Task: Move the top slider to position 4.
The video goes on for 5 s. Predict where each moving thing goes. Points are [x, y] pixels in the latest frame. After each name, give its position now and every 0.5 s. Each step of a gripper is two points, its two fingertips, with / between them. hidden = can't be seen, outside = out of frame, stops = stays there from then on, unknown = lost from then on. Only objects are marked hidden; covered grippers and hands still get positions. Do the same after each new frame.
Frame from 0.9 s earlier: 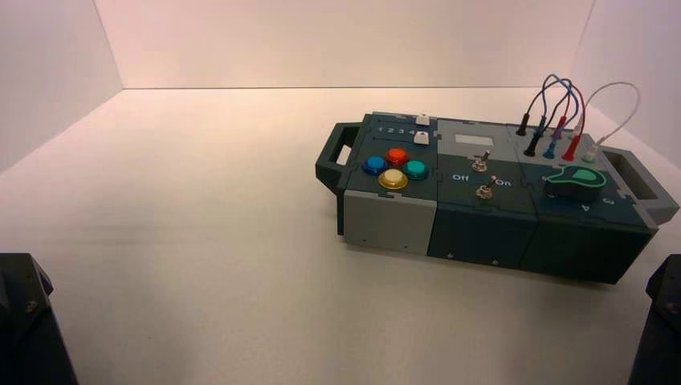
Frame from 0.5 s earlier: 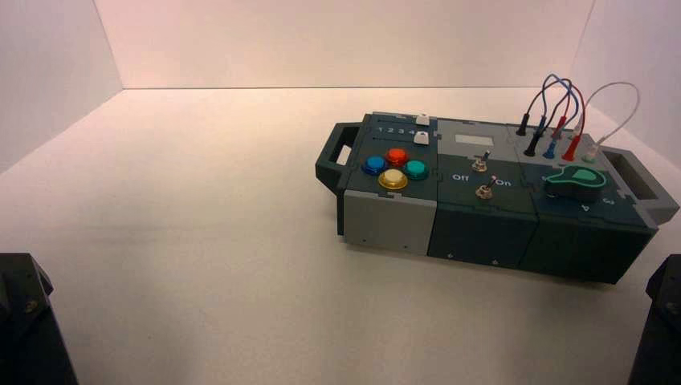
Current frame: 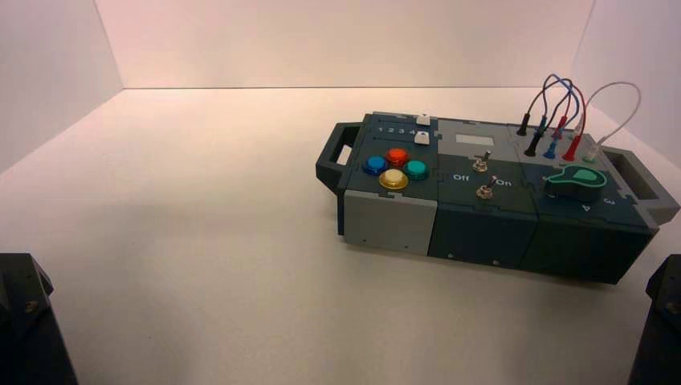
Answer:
robot's left gripper: outside outside outside [236, 19]/[236, 19] [256, 40]/[256, 40] [262, 49]/[262, 49] stops
robot's right gripper: outside outside [568, 34]/[568, 34] [512, 83]/[512, 83] [484, 87]/[484, 87] [450, 109]/[450, 109] [445, 112]/[445, 112] [440, 114]/[440, 114] [434, 111]/[434, 111] stops

